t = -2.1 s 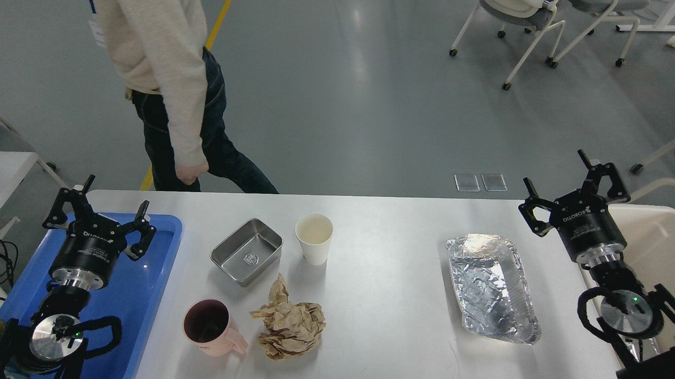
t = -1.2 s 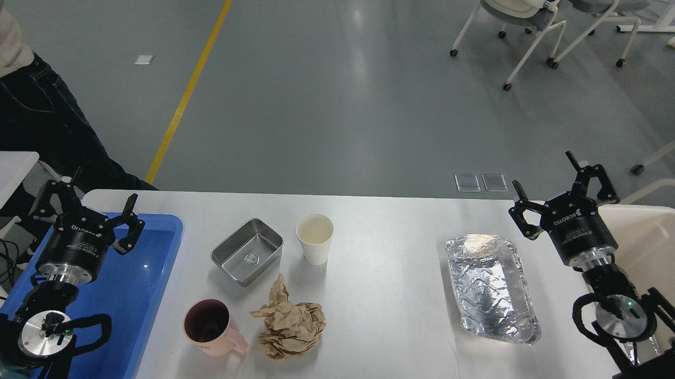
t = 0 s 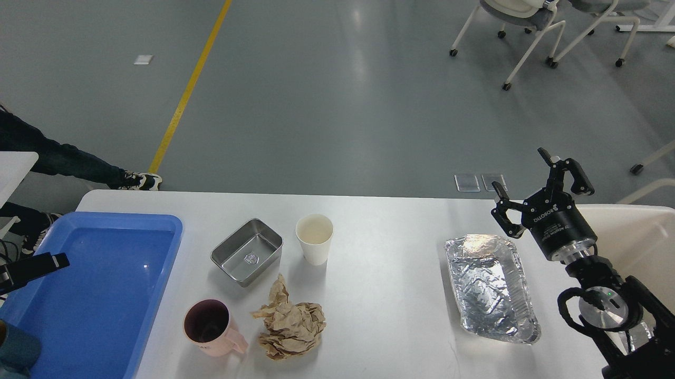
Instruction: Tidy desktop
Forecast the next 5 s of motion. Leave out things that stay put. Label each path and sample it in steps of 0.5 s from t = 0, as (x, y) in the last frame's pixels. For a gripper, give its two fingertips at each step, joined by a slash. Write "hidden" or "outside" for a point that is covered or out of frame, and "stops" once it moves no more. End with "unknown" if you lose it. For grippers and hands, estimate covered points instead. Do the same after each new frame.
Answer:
pink mug: (213, 328) (213, 328) (213, 328) (215, 327) (223, 323) (170, 307) (101, 297) (80, 331) (88, 340) stops
robot's left gripper: (66, 257)/(20, 277) (148, 281)/(109, 287) (198, 301)/(164, 300) (193, 312)/(187, 311) (205, 313)/(205, 313) (128, 227)/(128, 227) (61, 249)/(61, 249) (56, 330)/(55, 330) (81, 336)/(36, 336) (99, 294)/(55, 292) (67, 219)/(19, 211)
robot's right gripper: (537, 145)/(496, 176) (537, 147)/(496, 178) (542, 147)/(501, 178) (547, 145)/(504, 175) (551, 142)/(507, 172) (551, 137)/(507, 167) stops

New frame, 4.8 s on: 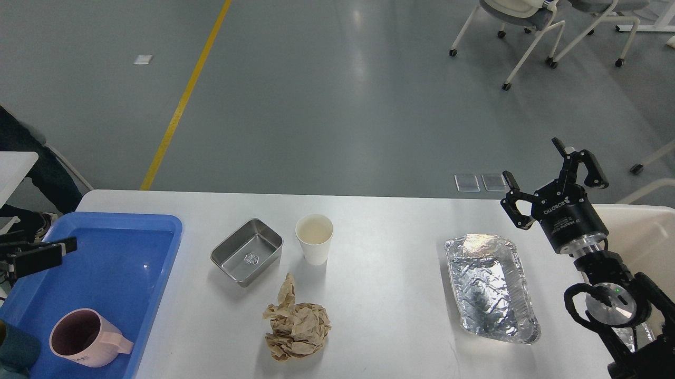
small steel container: (247, 252) (247, 252) (247, 252) (247, 252) (247, 245) (246, 225) (207, 152) (117, 145) (94, 200) (94, 256) (95, 256)
robot's left gripper: (75, 235)/(29, 229) (69, 194)/(20, 186) (194, 213)/(159, 207) (239, 241)/(209, 233) (227, 246)/(221, 244) (225, 234)/(225, 234) (164, 133)/(164, 133) (73, 140)/(71, 140) (47, 251)/(43, 251) (93, 246)/(49, 254) (43, 99)/(58, 142)
robot's right gripper: (551, 135)/(507, 165) (550, 136)/(506, 166) (558, 137)/(514, 168) (567, 138)/(522, 168) (585, 137)/(538, 168) (587, 137)/(539, 167) (584, 137)/(537, 167) (580, 136)/(533, 166) (577, 137)/(531, 167) (578, 137)/(532, 168) (570, 139)/(527, 171)

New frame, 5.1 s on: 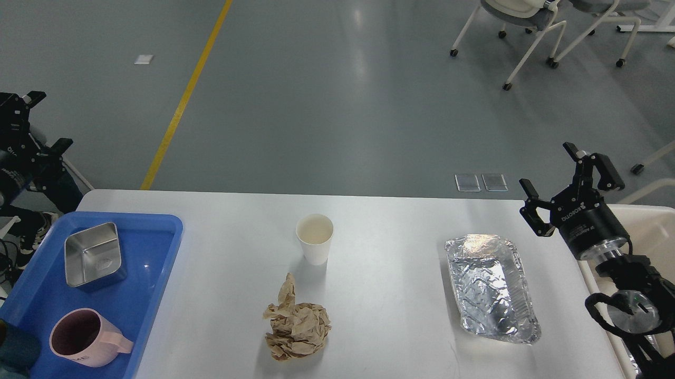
robot's left gripper: (47, 95)/(75, 137) (72, 158)/(117, 189) (82, 170)/(127, 199) (102, 174)/(143, 203) (101, 175)/(142, 204) (109, 181)/(148, 210) (113, 186)/(150, 216) (112, 187)/(150, 217) stops
robot's right gripper: (557, 140)/(521, 174) (525, 168)/(529, 193) (612, 295)/(652, 299) (659, 304)/outside (618, 264)/(632, 305) (584, 279)/(579, 324) (532, 302)/(524, 347) (518, 303)/(508, 346) (503, 305)/(494, 348) (490, 321)/(489, 327) (488, 327)/(488, 327)

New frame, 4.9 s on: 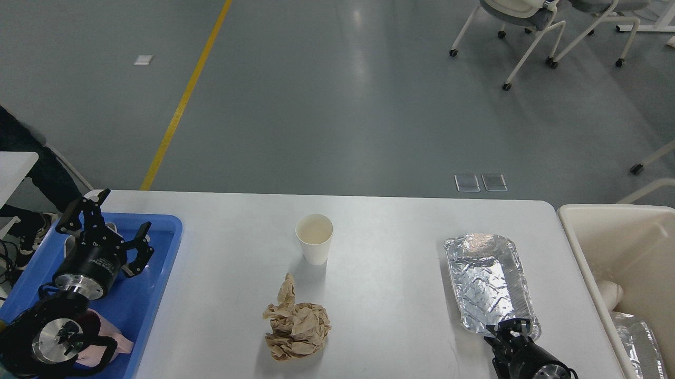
aluminium foil tray: (491, 287) (519, 262) (530, 236) (469, 239) (415, 232) (400, 227) (396, 227) (393, 228) (390, 228) stops
robot's left gripper: (111, 192)/(147, 222) (107, 189)/(144, 219) (92, 183)/(128, 214) (78, 180)/(115, 213) (72, 183)/(109, 215) (74, 185)/(106, 219) (132, 177)/(112, 203) (74, 230)/(33, 239) (172, 194)/(141, 202) (262, 199)/(232, 203) (301, 225)/(275, 223)
robot's right gripper: (488, 327)/(488, 327) (509, 310)/(509, 310) (564, 260)/(564, 260) (498, 258)/(498, 258) (445, 245)/(445, 245) (439, 242)/(439, 242) (436, 243)/(436, 243) (434, 244)/(434, 244) (431, 245)/(431, 245) stops

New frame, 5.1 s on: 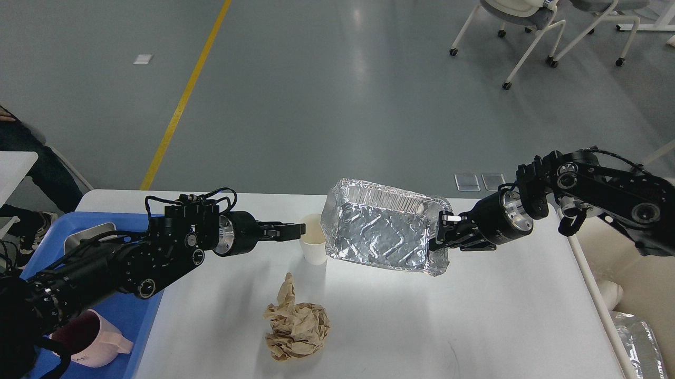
white paper cup: (314, 238) (312, 243) (291, 226) (215, 189) (317, 177) (385, 210) (400, 229) (399, 239) (400, 265) (394, 267) (391, 269)
aluminium foil tray: (386, 226) (382, 228) (381, 230) (373, 241) (372, 242) (370, 242) (369, 241) (369, 241) (370, 245) stops
robot's left gripper: (303, 225)/(279, 223) (302, 231)/(302, 231) (259, 215)/(259, 215) (188, 151)/(188, 151) (306, 117)/(305, 116) (384, 199)/(383, 198) (413, 220)/(381, 193) (420, 219)/(388, 193) (362, 147)/(327, 131) (152, 141)/(110, 133) (101, 196)/(57, 192)
robot's right gripper: (427, 245)/(427, 245) (423, 247)/(423, 247) (423, 246)/(423, 246) (415, 260)/(415, 260) (415, 260)/(415, 260) (414, 257)/(414, 257) (412, 257)/(412, 257) (412, 257)/(412, 257) (413, 261)/(413, 261) stops

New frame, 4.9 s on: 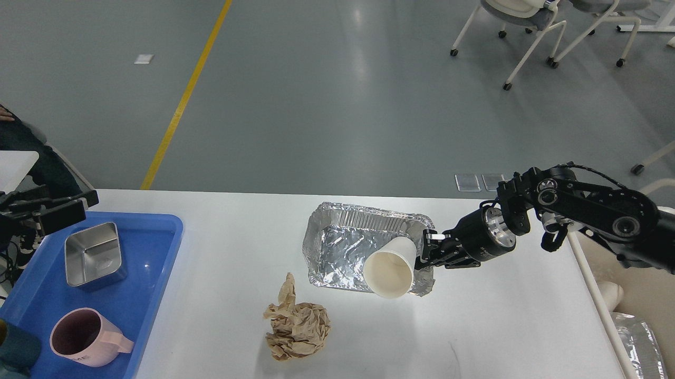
white paper cup: (390, 268) (396, 271) (397, 270) (398, 268) (394, 268) (394, 268) (393, 269) (392, 269) (393, 265) (400, 260) (500, 192)
crumpled brown paper: (296, 324) (296, 324) (296, 325) (296, 333) (281, 333) (231, 291) (257, 173) (322, 180) (344, 211) (363, 221) (482, 146)
aluminium foil tray: (368, 248) (376, 251) (378, 251) (379, 249) (377, 248) (377, 247) (376, 248) (376, 248) (376, 245) (385, 240) (495, 180)
robot's left gripper: (97, 191)/(51, 187) (195, 257)/(161, 255) (296, 297)/(266, 297) (298, 329)/(278, 326) (273, 327)/(273, 327) (227, 281)/(227, 281) (236, 137)/(235, 137) (314, 166)/(313, 165) (347, 201)/(319, 192) (349, 151)/(325, 165) (175, 96)/(201, 133)
robot's right gripper: (412, 264)/(412, 264) (417, 267)/(417, 267) (421, 267)/(421, 267) (421, 266)/(421, 266) (419, 266)/(419, 266) (418, 265)/(418, 265) (418, 265)/(418, 265) (418, 264)/(418, 264) (418, 261)/(418, 261) (423, 259)/(423, 259) (503, 216)/(503, 216)

